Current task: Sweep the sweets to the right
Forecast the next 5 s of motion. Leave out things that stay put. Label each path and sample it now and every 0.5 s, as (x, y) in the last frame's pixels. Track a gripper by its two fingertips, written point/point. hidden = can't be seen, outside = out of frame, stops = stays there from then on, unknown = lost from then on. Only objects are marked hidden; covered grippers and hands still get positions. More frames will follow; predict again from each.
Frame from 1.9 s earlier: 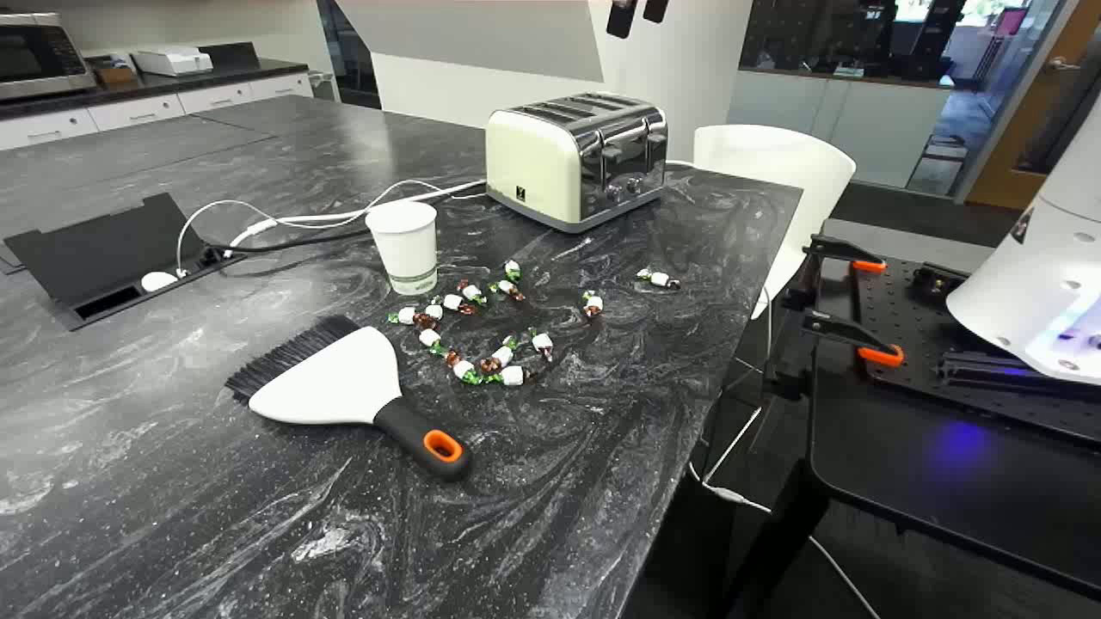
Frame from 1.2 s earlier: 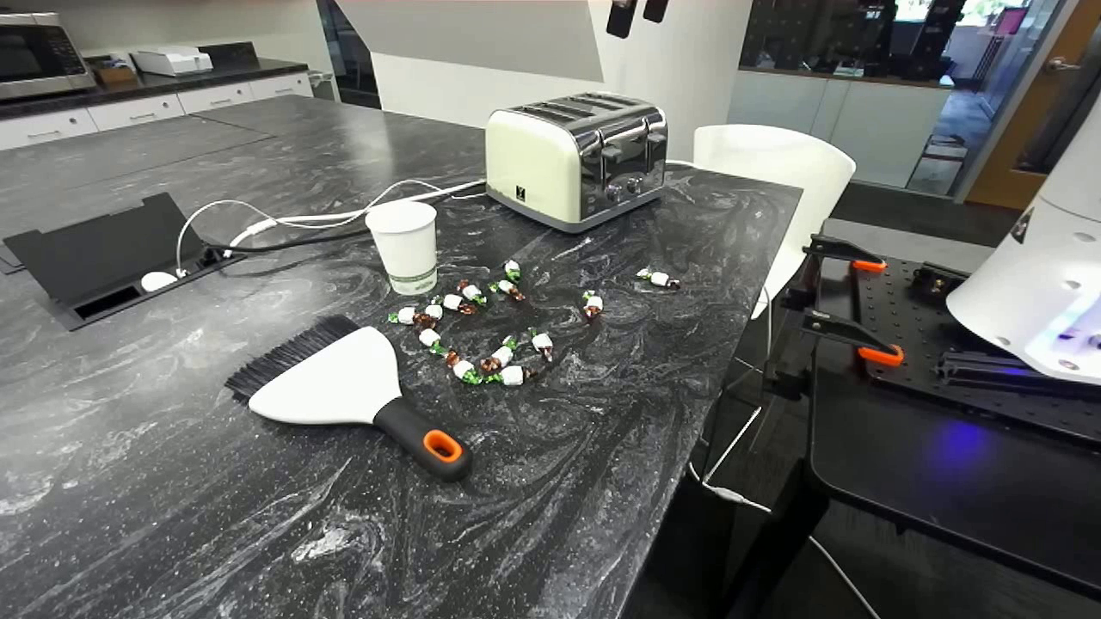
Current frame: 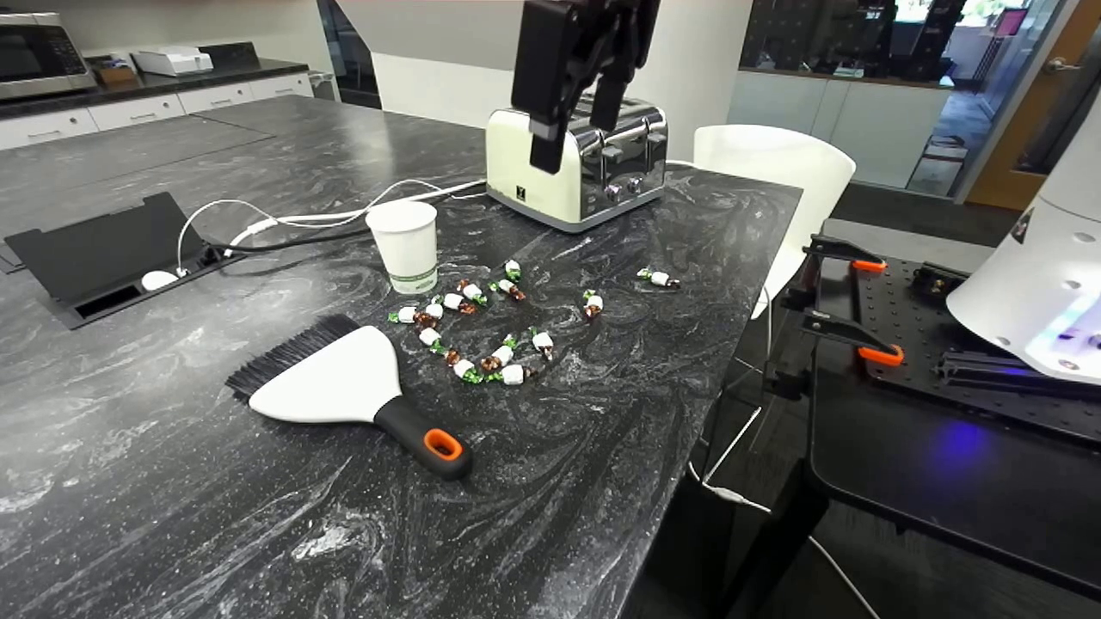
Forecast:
white hand brush with black handle: (344, 389) (344, 389) (344, 389) (344, 389) (344, 389) (344, 389) (344, 389) (344, 389) (344, 389) (345, 389) (328, 349)
gripper: (595, 128)/(543, 165) (502, 243)/(436, 294) (466, 290)/(400, 356) (474, 318)/(396, 374) (462, 353)/(377, 403) (455, 380)/(375, 437) (453, 391)/(385, 454) (456, 394)/(391, 458) (460, 402)/(400, 461) (446, 424)/(419, 451) (427, 399)/(398, 427)

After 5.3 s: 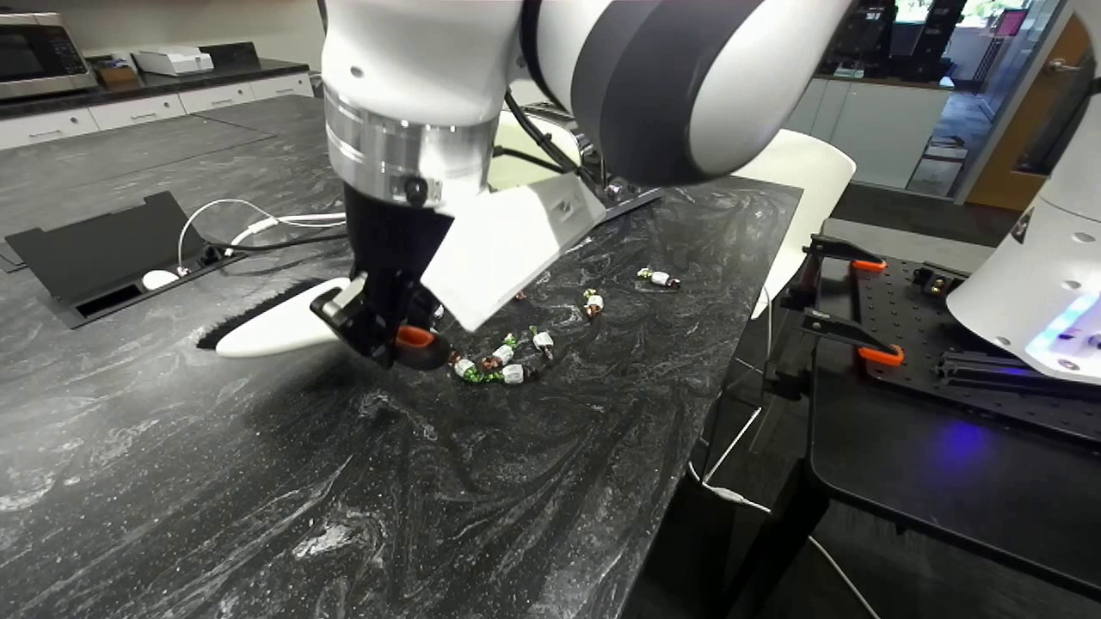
white hand brush with black handle: (317, 323) (351, 301) (386, 278) (394, 273) (397, 270) (401, 267) (429, 270) (459, 273) (515, 272) (570, 262) (565, 237)
wrapped sweet: hidden hidden (471, 294) (471, 294) (471, 294) (471, 294) (471, 294) (471, 294) hidden (511, 273) (511, 273)
gripper: (413, 336)/(382, 360) (435, 279)/(406, 300) (463, 245)/(441, 266) (483, 224)/(467, 246) (479, 218)/(466, 242) (467, 207)/(458, 230) (480, 221)/(475, 242) (522, 214)/(519, 235) (587, 222)/(588, 240) (652, 211)/(657, 228) (641, 180)/(646, 195)

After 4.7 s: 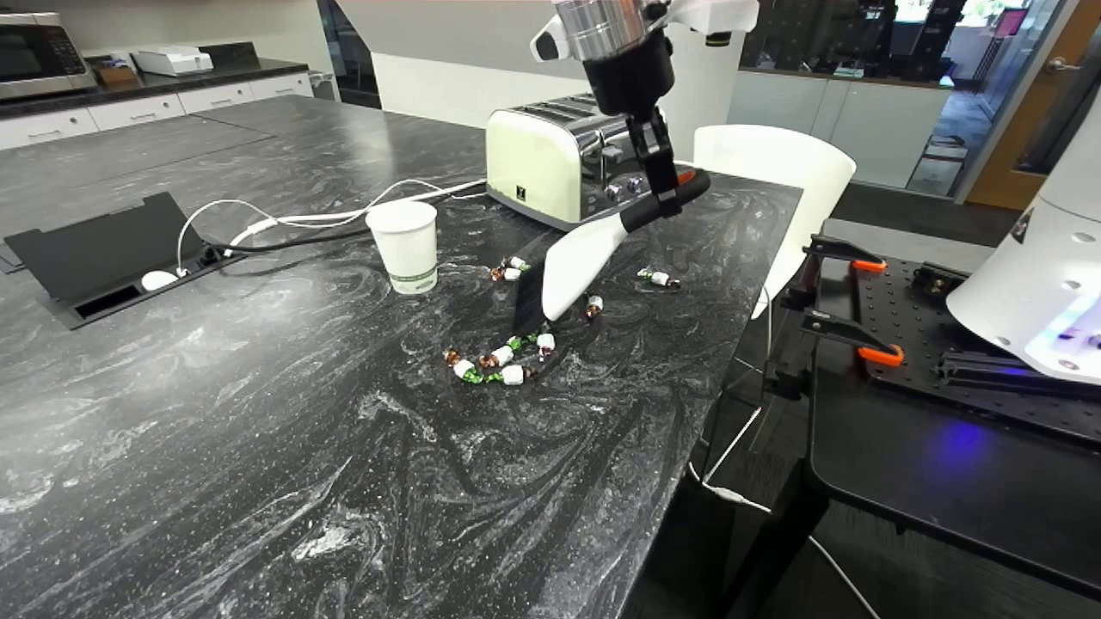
white hand brush with black handle: (595, 254) (539, 222) (512, 242) (492, 275) (472, 309) (493, 303) (519, 292) (547, 268) (575, 242) (581, 234) (504, 297)
wrapped sweet: (463, 368) (463, 368) hidden hidden hidden hidden hidden hidden hidden (609, 318) (609, 318)
wrapped sweet: (501, 356) (501, 356) (501, 356) (501, 356) (501, 356) hidden hidden hidden hidden (621, 304) (621, 304)
wrapped sweet: (513, 375) (513, 375) (513, 375) (513, 375) (513, 375) (518, 373) (524, 370) (558, 354) (597, 336) (628, 322) (628, 322)
wrapped sweet: (545, 344) (545, 344) (545, 344) (545, 344) (545, 344) (548, 344) (552, 344) (576, 327) (603, 308) (624, 292) (624, 292)
wrapped sweet: (594, 304) (594, 304) (594, 304) (594, 304) (594, 304) (594, 304) (594, 304) (600, 300) (607, 295) stops
gripper: (664, 198)/(669, 214) (613, 161)/(618, 176) (569, 153)/(584, 170) (524, 185)/(547, 204) (527, 196)/(550, 213) (537, 192)/(562, 204) (564, 191)/(587, 201) (601, 176)/(624, 185) (635, 149)/(657, 157) (635, 125)/(659, 135) (600, 134)/(629, 148)

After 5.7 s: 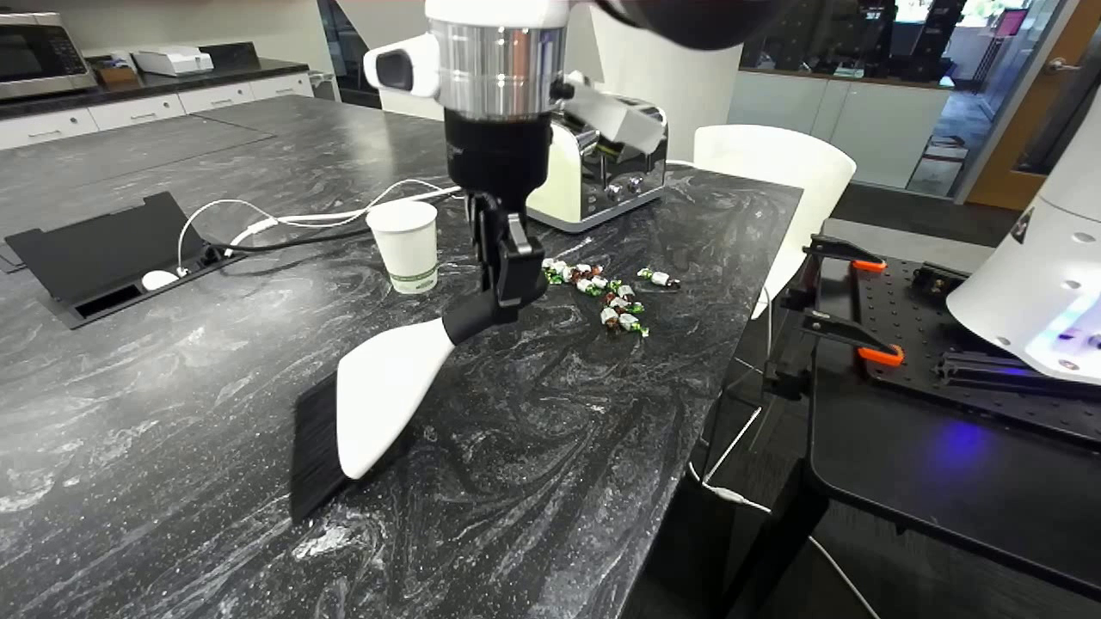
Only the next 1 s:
white hand brush with black handle: (391, 389) (374, 400) (360, 409)
gripper: (491, 296)/(503, 318) (481, 337)/(489, 360) (475, 344)/(488, 380)

